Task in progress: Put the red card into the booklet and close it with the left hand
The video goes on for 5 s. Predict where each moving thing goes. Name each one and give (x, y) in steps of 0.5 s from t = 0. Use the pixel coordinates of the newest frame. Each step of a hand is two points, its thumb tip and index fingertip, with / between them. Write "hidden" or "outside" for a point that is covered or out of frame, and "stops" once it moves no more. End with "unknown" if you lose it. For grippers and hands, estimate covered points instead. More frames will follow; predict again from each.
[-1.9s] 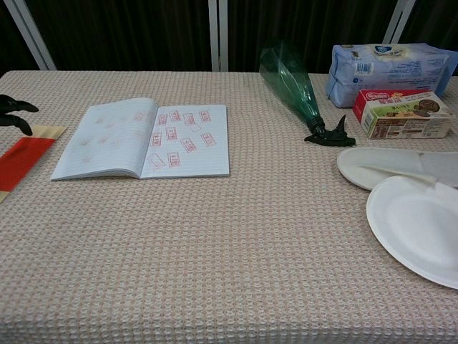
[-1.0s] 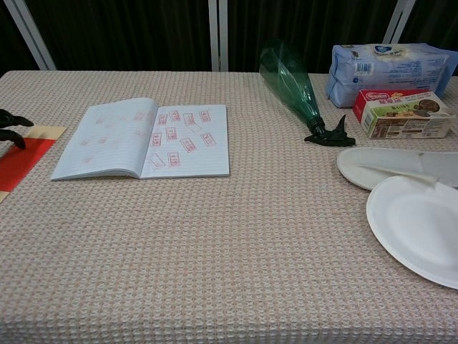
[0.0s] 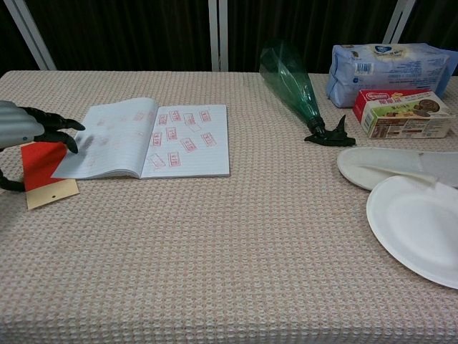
red card with tan ends: (47, 167) (44, 166) (39, 163) (24, 160) (11, 145) (78, 123) (172, 120) (199, 130) (188, 134) stops
left robot hand: (25, 187)/(77, 153) (22, 178)/(69, 149) (19, 172)/(62, 146) (7, 170)/(45, 144) (2, 152)/(31, 127) (64, 127)/(99, 103) (153, 120)/(191, 101) (179, 128)/(213, 113) (170, 131)/(203, 118) (165, 132)/(201, 119) (183, 123)/(212, 115)

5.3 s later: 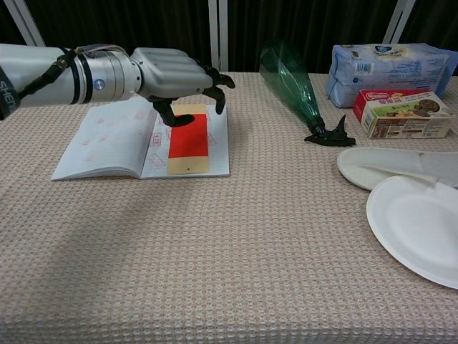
red card with tan ends: (188, 138) (188, 138) (187, 138) (181, 138) (178, 138) (176, 137) (167, 138) (160, 139) stops
left robot hand: (194, 118)/(219, 113) (208, 114)/(220, 128) (204, 123)/(212, 137) (191, 124)/(198, 138) (186, 121)/(193, 135) (191, 123)/(197, 137) (182, 124)/(189, 138) (177, 112)/(190, 123) (176, 90)/(194, 91) (160, 102)/(183, 76) (129, 150)/(167, 97)

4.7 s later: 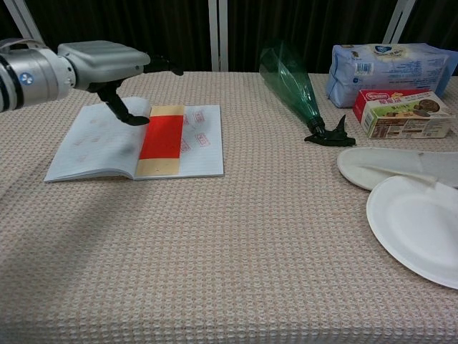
lined booklet with yellow and cream cover: (140, 140) (140, 140) (140, 140) (141, 140) (140, 138) (140, 138) (141, 131) (152, 120) (171, 131) (178, 137) (178, 138)
left robot hand: (150, 120)/(182, 74) (114, 171)/(157, 113) (112, 176)/(152, 121) (111, 180)/(149, 125) (103, 177)/(140, 125) (103, 174)/(137, 126) (100, 154)/(132, 98) (102, 134)/(135, 68) (126, 125)/(159, 58) (120, 121)/(152, 52) outside

